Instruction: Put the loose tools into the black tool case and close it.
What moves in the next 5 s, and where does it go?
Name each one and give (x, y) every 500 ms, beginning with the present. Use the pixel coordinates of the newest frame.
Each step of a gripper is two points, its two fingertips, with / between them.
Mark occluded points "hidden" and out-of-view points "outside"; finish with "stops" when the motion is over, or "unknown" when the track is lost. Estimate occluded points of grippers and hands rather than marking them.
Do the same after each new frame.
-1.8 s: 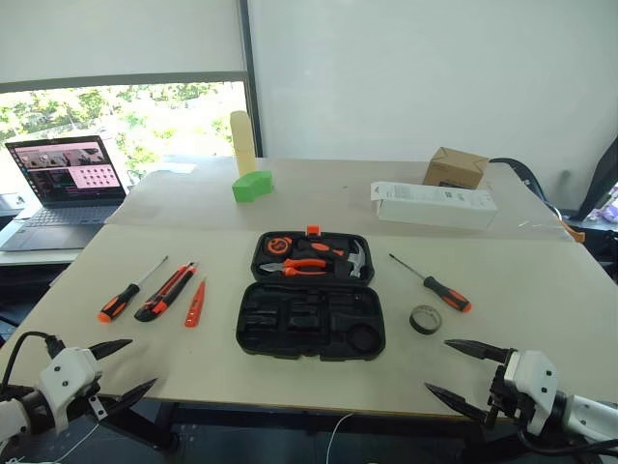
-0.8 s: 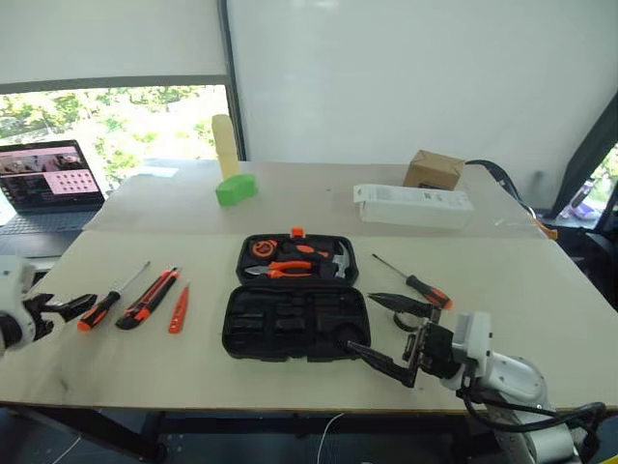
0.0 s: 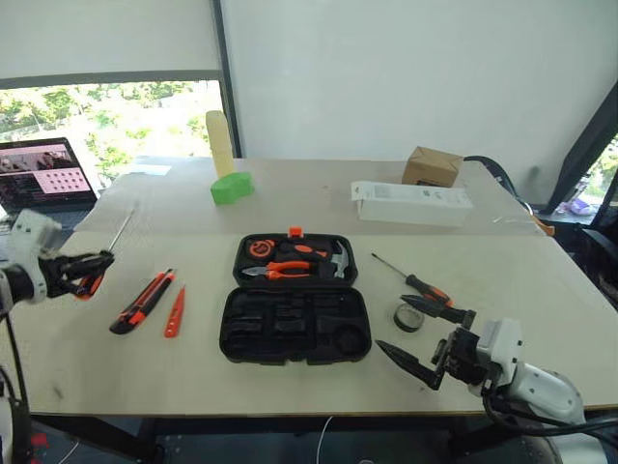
black and orange flathead screwdriver: (99, 266) (189, 280) (280, 295) (281, 297) (280, 297) (281, 299) (279, 301) (277, 303) (279, 302) (279, 302) (267, 303)
black and orange Phillips screwdriver: (418, 285) (417, 284) (416, 283) (415, 283) (416, 283) (418, 284) (415, 284) (412, 284) (415, 284) (414, 283) (359, 281)
orange voltage tester pen: (176, 313) hidden hidden hidden (177, 313) (178, 314) (175, 317) (172, 320) (174, 319) (174, 318) (163, 321)
orange and black utility knife: (143, 303) (142, 303) (141, 304) (140, 304) hidden hidden hidden (135, 313) (140, 309) (140, 308) (128, 312)
roll of black tape: (408, 317) (408, 316) (408, 315) (407, 315) (407, 315) (408, 316) (406, 316) (404, 316) (407, 317) (407, 315) (397, 312)
black tool case: (295, 300) (295, 299) (295, 299) (294, 299) (294, 299) (295, 300) (293, 302) (291, 303) (293, 302) (293, 301) (282, 302)
left gripper: (108, 253)/(114, 258) (196, 273)/(198, 279) (284, 293)/(282, 301) (287, 295)/(285, 302) (286, 289)/(286, 295) (267, 282)/(269, 290) (249, 281)/(253, 297) (230, 280)/(236, 304) (218, 297)/(223, 334) (215, 314)/(221, 357) (212, 318)/(221, 359)
right gripper: (400, 297)/(376, 340) (416, 302)/(388, 344) (433, 307)/(401, 348) (431, 308)/(398, 348) (426, 306)/(394, 345) (436, 309)/(403, 347) (468, 326)/(432, 360) (500, 344)/(461, 372) (478, 305)/(446, 328) (435, 279)/(419, 293) (365, 278)/(363, 290)

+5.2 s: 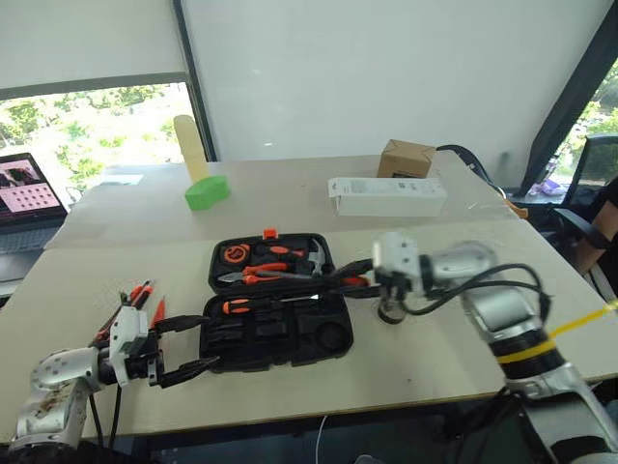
black and orange Phillips screwdriver: (323, 279) (304, 306) (308, 305) (304, 309) (303, 313) (296, 314) (295, 316) (301, 316) (301, 316) stops
orange voltage tester pen: (156, 323) (165, 321) (166, 320) (164, 322) (159, 324) (154, 327) (152, 328) (157, 327) (158, 327) (161, 324) (229, 305)
left gripper: (210, 318)/(220, 358) (205, 323)/(216, 362) (211, 312)/(227, 351) (207, 314)/(223, 353) (201, 316)/(217, 353) (194, 322)/(211, 358) (138, 340)/(166, 367) (81, 358)/(123, 369) (131, 334)/(174, 335) (152, 327)/(171, 327) (216, 304)/(221, 314)
right gripper: (328, 276)/(329, 290) (315, 299)/(318, 313) (319, 297)/(323, 311) (313, 297)/(317, 312) (305, 291)/(305, 307) (291, 305)/(291, 311) (311, 302)/(310, 319) (354, 288)/(348, 325) (354, 269)/(345, 319) (354, 272)/(348, 325) (367, 285)/(360, 338)

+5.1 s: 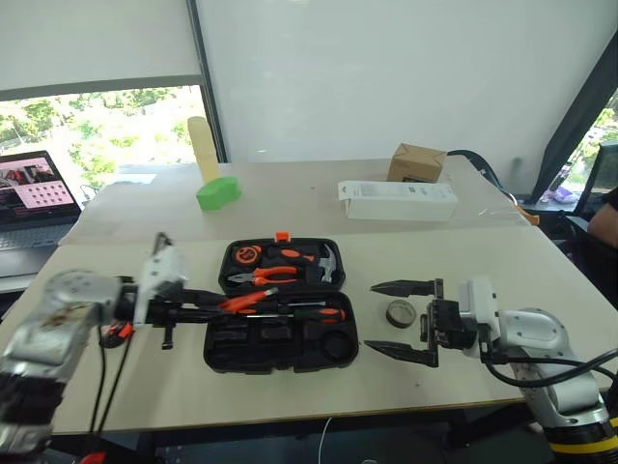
black and orange flathead screwdriver: (267, 306) (262, 306) stops
orange voltage tester pen: (246, 301) (259, 326) (250, 327) (244, 327) (238, 327) (241, 326) (244, 325) (246, 325) (246, 326) (244, 327) (242, 328)
left gripper: (232, 299)/(235, 311) (245, 320)/(245, 334) (238, 321)/(238, 334) (233, 321)/(232, 334) (231, 318)/(229, 334) (244, 310)/(238, 329) (247, 320)/(243, 332) (250, 329)/(248, 336) (254, 323)/(253, 329) (251, 320)/(249, 326) (204, 321)/(211, 328)
right gripper: (370, 288)/(363, 341) (370, 290)/(361, 343) (369, 290)/(360, 344) (370, 293)/(361, 346) (370, 294)/(361, 347) (370, 296)/(361, 348) stops

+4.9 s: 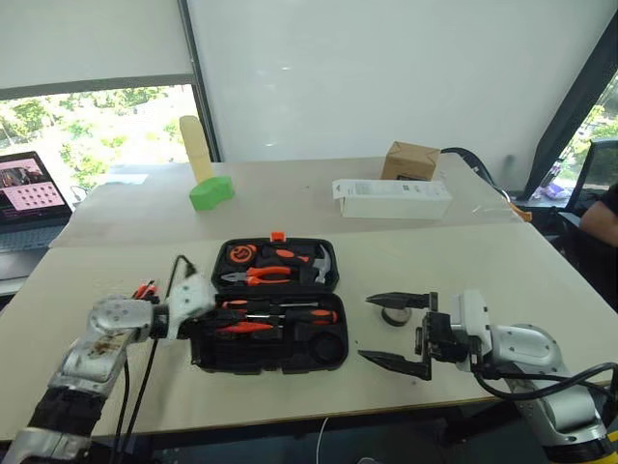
orange and black utility knife: (125, 317) (126, 318) (132, 314) (133, 320) (199, 324) (245, 348) (249, 353) (254, 360) (255, 361) stops
left gripper: (243, 314)/(241, 320) (45, 349)/(92, 362) (61, 313)/(102, 320) (137, 304)/(160, 316) (208, 310)/(213, 330) (251, 336)/(254, 362) (255, 332)/(258, 363) (264, 317)/(265, 361) (241, 346)/(242, 351) (251, 343)/(250, 349) (231, 342)/(232, 364)
right gripper: (365, 300)/(357, 351) (376, 298)/(365, 348) (368, 286)/(356, 337) (365, 288)/(353, 339) (370, 292)/(358, 343) (371, 295)/(358, 345) (372, 296)/(358, 346) (372, 297)/(358, 347) (370, 299)/(355, 348) (367, 296)/(352, 345) (379, 297)/(366, 344)

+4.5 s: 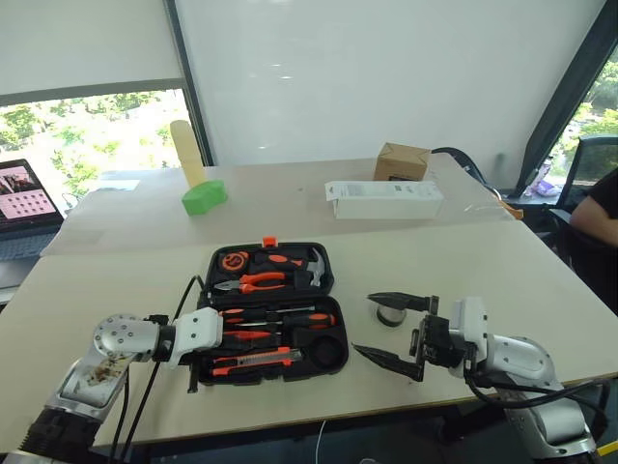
black and orange flathead screwdriver: (255, 314) (256, 315) (258, 315) (256, 316) (250, 315) (250, 315) (251, 315) (251, 316) (263, 313) stops
orange and black utility knife: (257, 362) (258, 362) (260, 363) (259, 366) (253, 364) (254, 364) (255, 364) (254, 364) (265, 360) stops
roll of black tape: (391, 313) (394, 314) (396, 315) (401, 315) (367, 320) (334, 340) (325, 347) (325, 353) (334, 354) stops
black tool case: (269, 314) (271, 315) (272, 316) (271, 317) (265, 316) (265, 315) (266, 315) (266, 316) (278, 313) stops
left gripper: (251, 343)/(250, 349) (231, 342)/(232, 364) (212, 340)/(214, 379) (206, 335)/(210, 385) (212, 334)/(218, 385) (212, 344)/(218, 396) (210, 344)/(216, 395) (202, 340)/(213, 390) (168, 321)/(187, 361) (148, 323)/(161, 336) (192, 339)/(195, 345)
right gripper: (367, 296)/(352, 345) (379, 297)/(366, 344) (391, 299)/(380, 342) (398, 317)/(389, 343) (365, 327)/(361, 335) (333, 346)/(329, 359) (335, 333)/(331, 354) (362, 292)/(356, 329) (381, 295)/(370, 333) (364, 314)/(360, 326) (358, 322)/(357, 327)

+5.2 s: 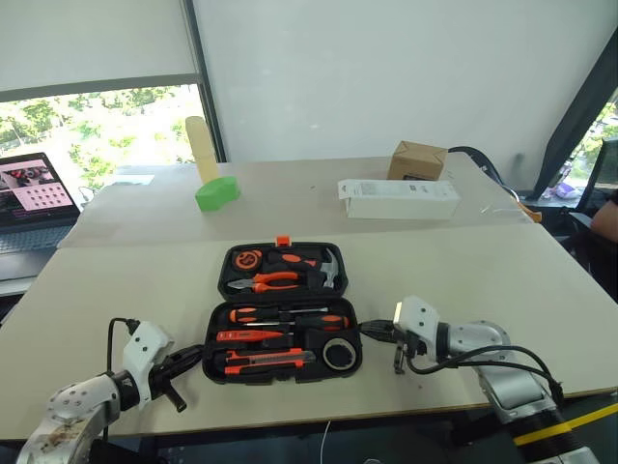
black and orange flathead screwdriver: (267, 313) (265, 315) (262, 317) (254, 318) (252, 317) (257, 320) (269, 334) hidden hidden hidden hidden
black and orange Phillips screwdriver: (309, 323) (306, 325) (303, 327) (297, 327) (295, 324) (300, 325) (312, 336) hidden hidden hidden hidden
orange voltage tester pen: (252, 335) (249, 337) (244, 340) (238, 342) (237, 340) (243, 344) (257, 363) hidden hidden hidden hidden
orange and black utility knife: (269, 361) (266, 363) (262, 366) (256, 369) (255, 365) (263, 368) (282, 386) hidden hidden hidden hidden
roll of black tape: (339, 355) (336, 358) (333, 361) (328, 360) (326, 355) (334, 353) (354, 362) hidden hidden hidden hidden
black tool case: (283, 314) (280, 316) (275, 318) (269, 319) (267, 315) (272, 315) (285, 335) (290, 355) (290, 364) (283, 353) (284, 342)
left gripper: (204, 347)/(205, 353) (204, 319)/(208, 324) (210, 294)/(214, 298) (218, 285)/(218, 290) (208, 285)/(208, 291) (205, 293)/(205, 298) (200, 321)/(204, 326) (187, 328)/(194, 340) (187, 324)/(193, 339) (227, 322)/(228, 327) (224, 308)/(225, 312)
right gripper: (358, 325)/(358, 330) (356, 304)/(354, 309) (347, 285)/(345, 290) (326, 277)/(326, 282) (324, 274)/(324, 279) (334, 274)/(334, 279) (361, 282)/(359, 294) (383, 338)/(381, 351) (386, 389)/(384, 397) (344, 367)/(343, 372) (369, 366)/(368, 370)

